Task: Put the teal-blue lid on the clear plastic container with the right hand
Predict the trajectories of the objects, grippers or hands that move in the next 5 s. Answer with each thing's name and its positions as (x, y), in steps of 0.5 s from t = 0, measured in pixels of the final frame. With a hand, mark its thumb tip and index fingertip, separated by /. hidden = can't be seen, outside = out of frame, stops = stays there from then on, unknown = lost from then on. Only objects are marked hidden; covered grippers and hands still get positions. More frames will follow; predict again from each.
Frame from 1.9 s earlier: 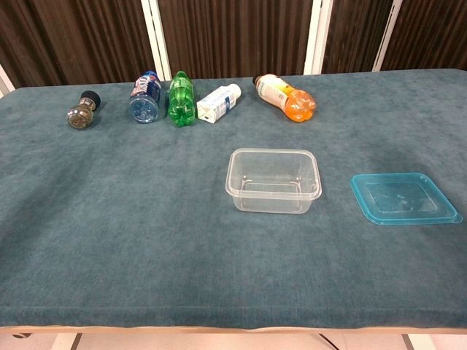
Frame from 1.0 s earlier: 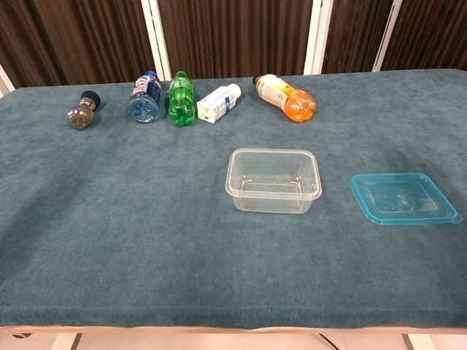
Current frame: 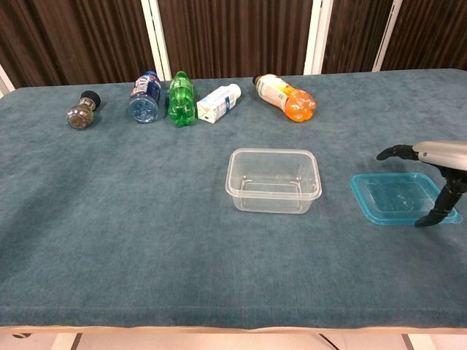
teal-blue plastic lid: (404, 198) (404, 198) (403, 198) (400, 186) (379, 160) (314, 150) (294, 158) (284, 162) (277, 167) (273, 171) (276, 171)
right robot hand: (415, 224)/(377, 158) (406, 228)/(369, 163) (400, 229)/(365, 168) (398, 220)/(362, 158) (374, 198)/(342, 127) (306, 187)/(285, 117) (283, 192)/(269, 126) (272, 196)/(260, 132) (264, 198)/(253, 137) (260, 201)/(250, 133) (265, 203)/(251, 129)

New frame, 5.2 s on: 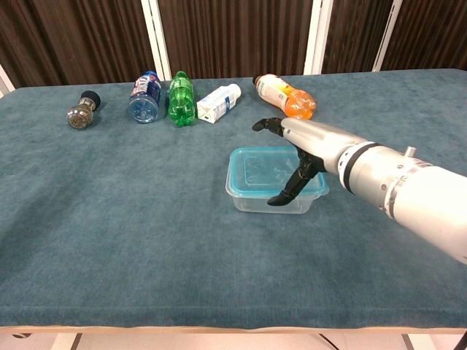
right robot hand: (268, 203)/(252, 129) (269, 203)/(247, 133) (266, 190)/(240, 114) (253, 179)/(233, 143) (252, 180)/(232, 154) (255, 177)/(234, 161) (258, 177)/(236, 163) (260, 184)/(237, 144) (259, 214)/(228, 171) (261, 232)/(226, 189) (259, 235)/(225, 192)

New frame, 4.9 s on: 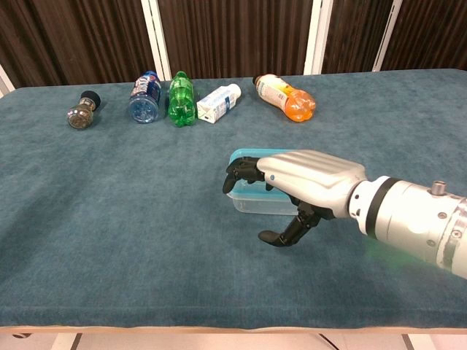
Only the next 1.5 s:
right robot hand: (259, 235)/(225, 192) (260, 234)/(227, 192) (263, 234)/(230, 192) (271, 230)/(237, 188)

